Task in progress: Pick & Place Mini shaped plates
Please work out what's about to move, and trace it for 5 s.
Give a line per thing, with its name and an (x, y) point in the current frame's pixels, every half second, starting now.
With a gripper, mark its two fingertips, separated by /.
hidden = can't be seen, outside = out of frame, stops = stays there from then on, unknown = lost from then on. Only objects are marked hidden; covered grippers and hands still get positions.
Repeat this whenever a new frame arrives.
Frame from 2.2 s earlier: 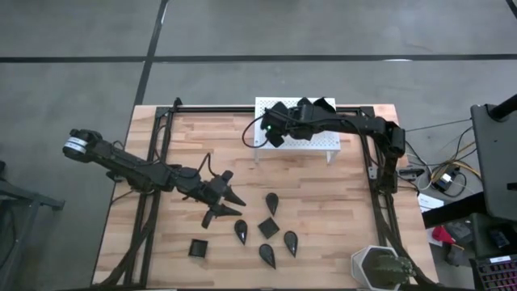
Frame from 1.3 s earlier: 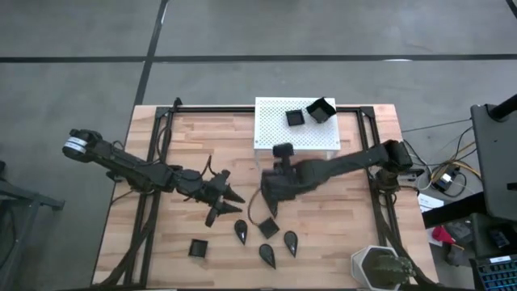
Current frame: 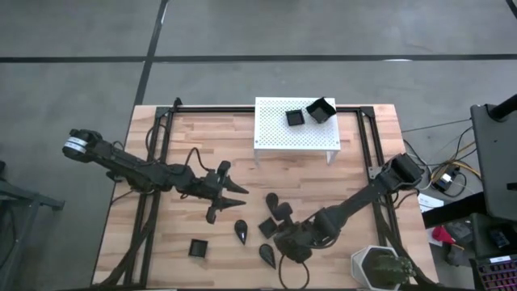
black square mini plate: (268, 228) (268, 228) (268, 228) (268, 228) (268, 228) (268, 226) (268, 221) (275, 203) (283, 173) (286, 147) (286, 129)
robot's right gripper: (277, 235)/(277, 233) (275, 238)/(273, 233) (272, 237)/(271, 233) (273, 238)/(272, 234) (273, 235)/(272, 232) (272, 233)/(272, 233) (272, 228)/(272, 228) (277, 211)/(277, 211) (287, 181)/(287, 181) (292, 154)/(292, 154) (286, 139)/(286, 139)

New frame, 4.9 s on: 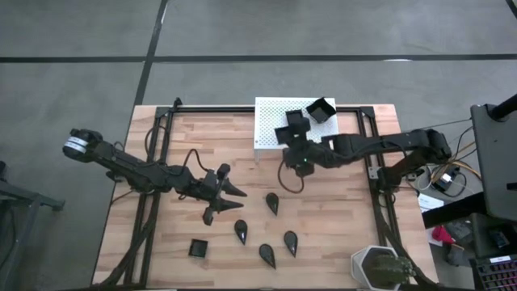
black square mini plate: (284, 135) (288, 120) hidden hidden hidden hidden (295, 119) stops
robot's right gripper: (287, 143)/(287, 143) (287, 127)/(287, 127) (292, 118)/(292, 118) (297, 115)/(297, 115) (293, 115)/(293, 115) (290, 117)/(290, 117) stops

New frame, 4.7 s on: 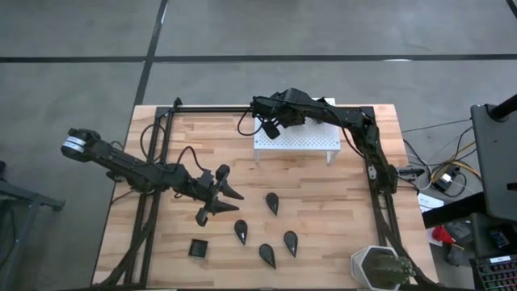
robot's right gripper: (289, 117)/(289, 117) (288, 117)/(288, 117) (290, 118)/(290, 118) (291, 120)/(291, 120) (291, 119)/(294, 116) (291, 118)/(296, 113) (288, 117)/(294, 112) (275, 129)/(276, 128) (264, 157)/(264, 157) (263, 186)/(263, 186) (274, 211)/(274, 211)

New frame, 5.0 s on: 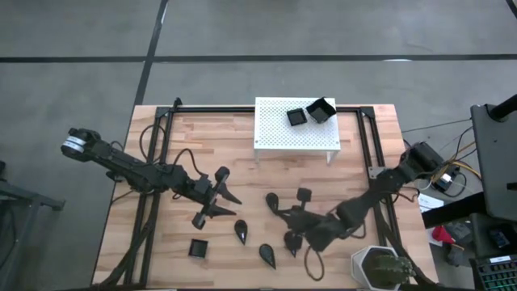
robot's left gripper: (241, 204)/(237, 214) (240, 201)/(236, 211) (240, 200)/(236, 211) (240, 200)/(236, 211) (241, 201)/(236, 211) (242, 204)/(238, 214) (244, 202)/(240, 211) (236, 215)/(234, 222) (216, 227)/(217, 233) (200, 234)/(202, 240) (198, 234)/(198, 241)
robot's right gripper: (274, 211)/(274, 211) (284, 206)/(284, 206) (285, 205)/(285, 205) (285, 206)/(285, 206) (284, 211)/(284, 211) (287, 217)/(287, 217) (290, 214)/(290, 214) stops

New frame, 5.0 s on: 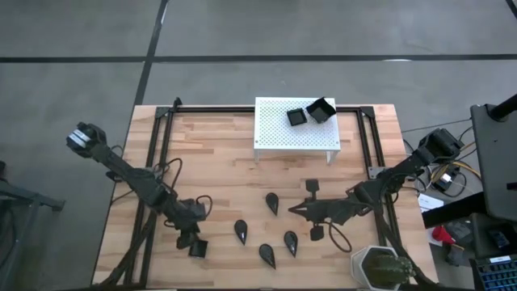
black square mini plate: (198, 248) (198, 248) (198, 248) (198, 248) (203, 244) (218, 227) (229, 201) (233, 183) (240, 178) (249, 175) (258, 172)
robot's left gripper: (198, 234)/(198, 241) (199, 235)/(199, 243) (200, 237)/(199, 245) (199, 239)/(199, 244) (200, 241)/(200, 241) (214, 225)/(214, 225) (227, 200)/(227, 200) (227, 181)/(227, 181) (231, 173)/(231, 173) (244, 168)/(244, 168) (256, 168)/(256, 168)
robot's right gripper: (289, 210)/(289, 210) (288, 210)/(288, 210) (288, 210)/(288, 210) (288, 210)/(288, 210) (288, 209)/(288, 209) (287, 209)/(287, 209) (285, 208)/(285, 208) (284, 197)/(284, 197) (281, 189)/(281, 188) (275, 179)/(277, 173) (272, 177)/(274, 173)

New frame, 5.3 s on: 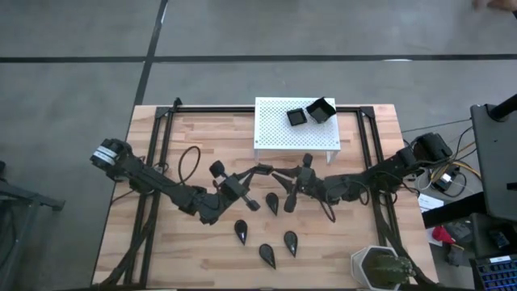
black square mini plate: (263, 170) (264, 166) (265, 167) (265, 167) (266, 167) (270, 162) (276, 157) (291, 137) (298, 116) (297, 112) (296, 109)
robot's left gripper: (256, 168)/(256, 168) (256, 164)/(256, 164) (259, 166)/(259, 166) (258, 164)/(258, 164) (258, 165)/(258, 165) (261, 167)/(264, 172) (261, 167)/(268, 178) (263, 172)/(269, 184) (261, 176)/(267, 188) stops
robot's right gripper: (272, 173)/(274, 170) (272, 170)/(273, 167) (271, 170)/(273, 167) (271, 170)/(273, 167) (272, 169)/(272, 169) (275, 165)/(275, 165) (283, 157)/(283, 157) (297, 138)/(297, 138) (304, 117)/(304, 117) (305, 110)/(305, 110) (302, 108)/(302, 108)

